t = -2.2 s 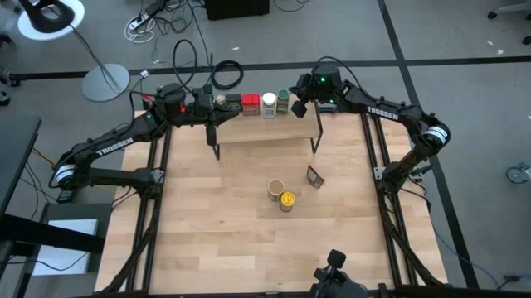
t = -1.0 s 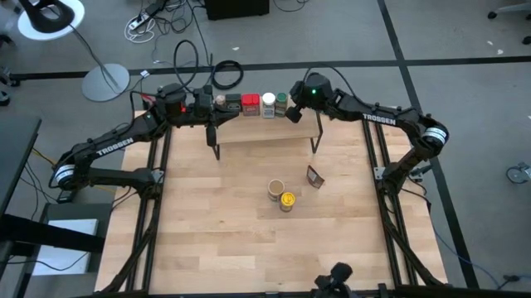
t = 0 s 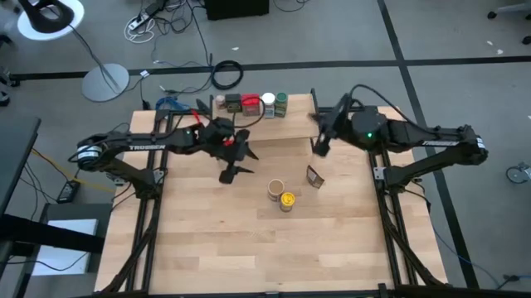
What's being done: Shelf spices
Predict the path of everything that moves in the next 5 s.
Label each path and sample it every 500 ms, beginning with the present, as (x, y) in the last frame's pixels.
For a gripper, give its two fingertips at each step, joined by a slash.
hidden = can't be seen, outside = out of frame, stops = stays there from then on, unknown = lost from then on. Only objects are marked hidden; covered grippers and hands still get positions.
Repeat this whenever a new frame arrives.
yellow-lidded spice jar: (287, 202) (287, 202) (287, 202) (287, 202) (287, 202) (287, 202) (286, 202) (288, 183) (292, 151) (296, 119) (297, 107)
robot's left gripper: (258, 159)/(254, 172) (255, 144)/(253, 158) stops
robot's right gripper: (308, 114)/(309, 114) (282, 166)/(283, 159) (287, 211)/(287, 193) (288, 210)/(291, 193) (286, 207)/(290, 190) (283, 211)/(287, 194) (283, 208)/(286, 197) (284, 201)/(287, 190) (290, 163)/(296, 150) (294, 123)/(301, 112) (294, 106)/(301, 96)

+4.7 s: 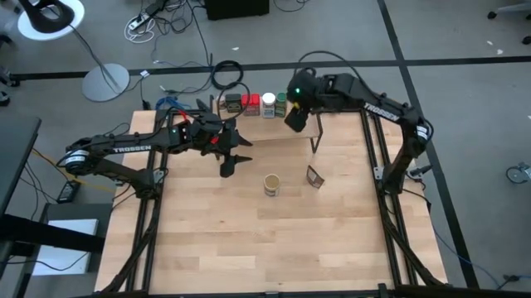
robot's right gripper: (293, 113)/(301, 103) (295, 105)/(302, 96) (291, 110)/(298, 101) (290, 111)/(298, 100) (290, 111)/(298, 99) (295, 102)/(305, 90) (285, 151)/(287, 136) (282, 187)/(281, 170) (271, 192)/(271, 173) stops

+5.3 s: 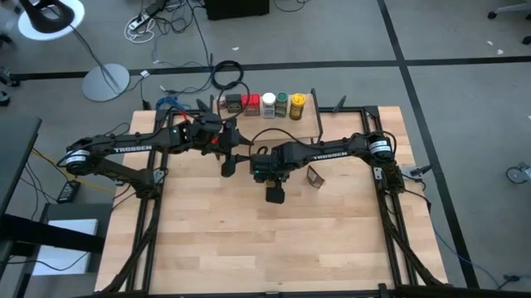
tan-lidded spice jar: (271, 185) (275, 175) (285, 138) (293, 109) (296, 111) (303, 116) (308, 114) stops
robot's right gripper: (271, 192)/(273, 175) (276, 187)/(278, 173) (281, 151)/(286, 136) (292, 119)/(301, 108) (298, 127)/(307, 116) (301, 121)/(311, 112) (305, 115)/(316, 106) (305, 114)/(317, 105) stops

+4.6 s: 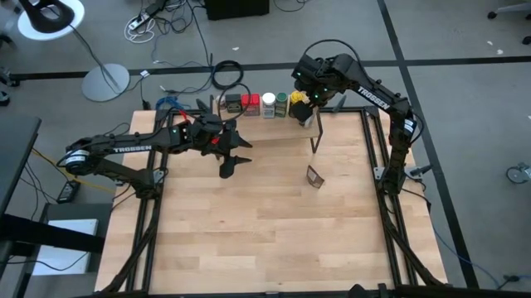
tan-lidded spice jar: (308, 115) (309, 114) (310, 113) hidden hidden hidden hidden (309, 110) hidden hidden (308, 99)
robot's left gripper: (252, 147)/(252, 160) (252, 147)/(252, 160) (252, 147)/(252, 160) (252, 147)/(252, 160) (252, 147)/(252, 160) (252, 147)/(251, 160) (252, 147)/(251, 160) (252, 147)/(251, 160) (251, 148)/(251, 161) (252, 140)/(253, 153) (233, 108)/(238, 121)
robot's right gripper: (303, 114)/(315, 104) (304, 112)/(317, 100) (298, 118)/(309, 105) (302, 130)/(302, 129) (305, 129)/(305, 129) (307, 122)/(307, 122) (308, 118)/(308, 118) (310, 114)/(310, 114) (311, 112)/(311, 112) (303, 118)/(303, 118) (282, 121)/(282, 121)

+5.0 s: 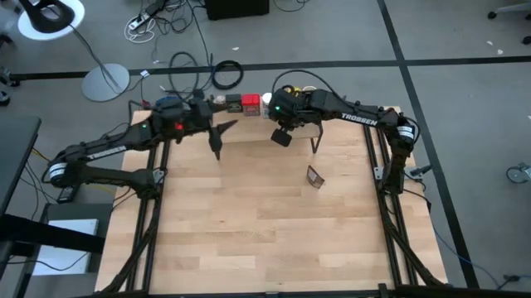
robot's left gripper: (233, 108)/(238, 121) (218, 104)/(223, 118) (213, 105)/(219, 119) (214, 105)/(219, 119) (214, 106)/(219, 120) (214, 108)/(219, 122) (214, 110)/(219, 124) (218, 110)/(223, 124) stops
robot's right gripper: (282, 121)/(282, 121) (277, 113)/(277, 113) (275, 107)/(275, 107) (274, 105)/(274, 105) (273, 104)/(273, 104) (285, 110)/(285, 110) (284, 111)/(284, 111) (271, 112)/(271, 112) (270, 104)/(270, 104) (271, 113)/(271, 113) (300, 132)/(300, 132)

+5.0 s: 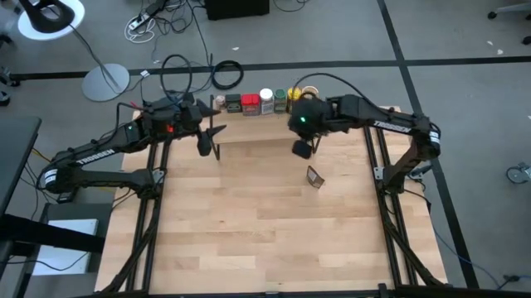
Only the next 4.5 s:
robot's left gripper: (221, 112)/(226, 125) (221, 113)/(226, 126) (221, 112)/(226, 125) (229, 116)/(234, 129) (236, 118)/(240, 131) (230, 119)/(233, 133) stops
robot's right gripper: (295, 131)/(295, 131) (318, 148)/(318, 148) (283, 162)/(283, 162) (315, 164)/(315, 164) (289, 116)/(289, 116) (293, 92)/(293, 92) (288, 88)/(288, 88) (289, 90)/(289, 90) (289, 92)/(289, 92) (277, 98)/(277, 98)

